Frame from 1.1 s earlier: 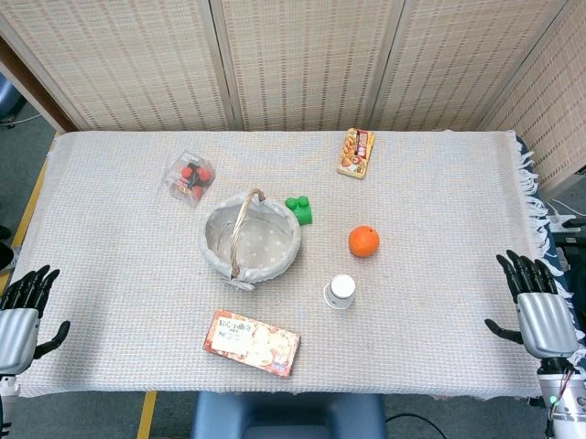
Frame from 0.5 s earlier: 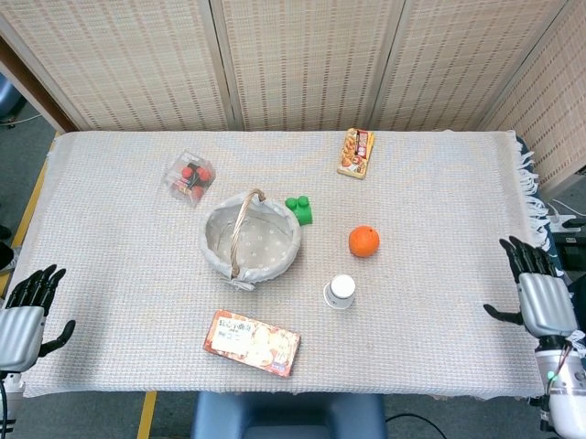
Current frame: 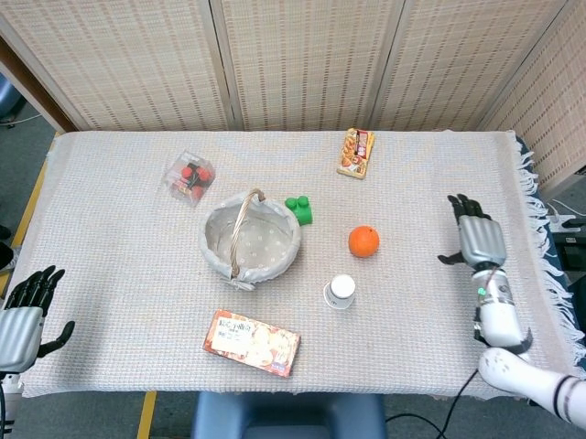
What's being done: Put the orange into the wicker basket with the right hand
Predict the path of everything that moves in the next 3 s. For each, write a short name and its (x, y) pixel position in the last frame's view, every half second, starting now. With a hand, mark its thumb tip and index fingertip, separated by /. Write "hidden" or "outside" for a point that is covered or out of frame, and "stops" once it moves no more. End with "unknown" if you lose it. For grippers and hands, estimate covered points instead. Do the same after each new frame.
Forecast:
orange: (363, 241) (363, 241) (363, 241) (360, 238) (310, 225) (276, 236) (260, 255)
right robot hand: (439, 257)/(450, 197) (380, 257)/(384, 199) (362, 262)/(363, 216) (348, 252)/(351, 218) (299, 241)/(301, 207) (266, 253)/(263, 219) (278, 262)/(272, 198)

